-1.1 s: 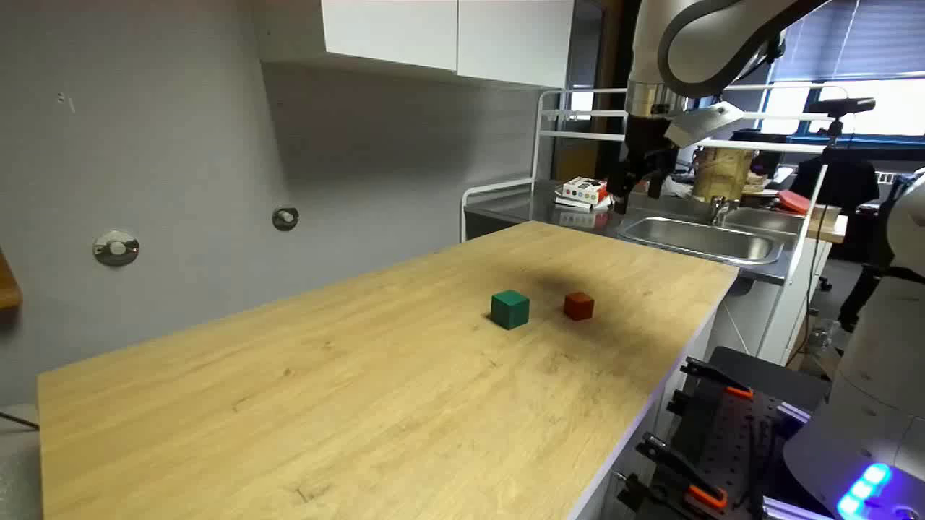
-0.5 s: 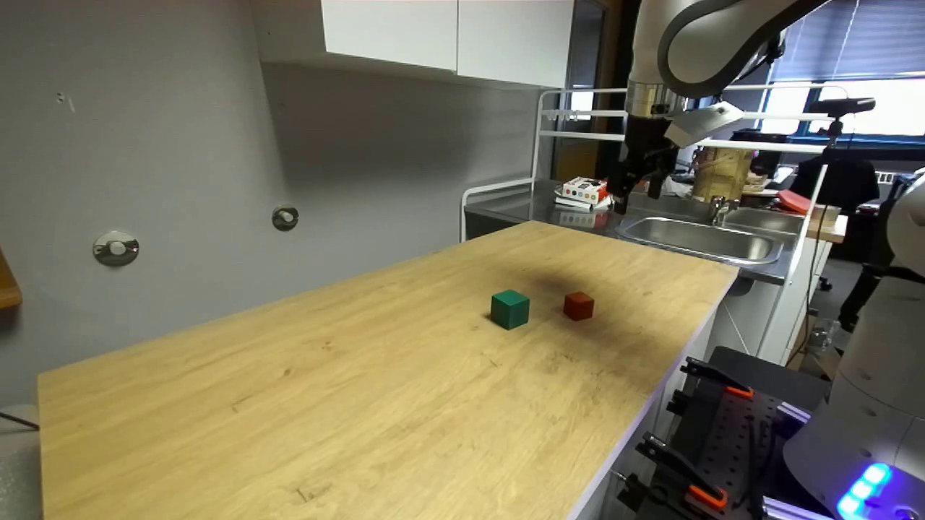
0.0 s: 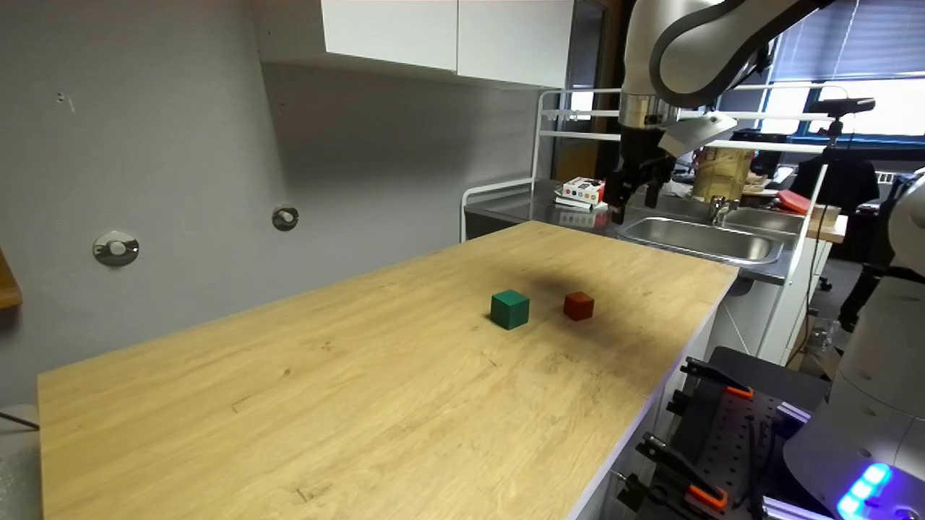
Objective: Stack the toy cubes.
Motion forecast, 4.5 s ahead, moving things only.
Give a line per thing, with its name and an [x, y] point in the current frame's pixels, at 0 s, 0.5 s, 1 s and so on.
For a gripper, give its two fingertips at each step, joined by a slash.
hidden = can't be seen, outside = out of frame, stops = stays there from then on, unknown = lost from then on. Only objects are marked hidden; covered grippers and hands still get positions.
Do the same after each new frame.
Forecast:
red cube: [578, 305] [578, 305] [578, 305] [575, 302] [578, 304] [579, 306] [573, 303] [548, 293] [523, 283] [510, 277]
gripper: [649, 206]/[619, 221] [616, 244]/[589, 261] [580, 282]/[553, 295] [572, 294]/[544, 304] [584, 300]/[556, 309] [582, 307]/[568, 311] [571, 298]/[558, 302] [539, 268]/[526, 274] [514, 265]/[501, 271] [508, 282]/[495, 289]

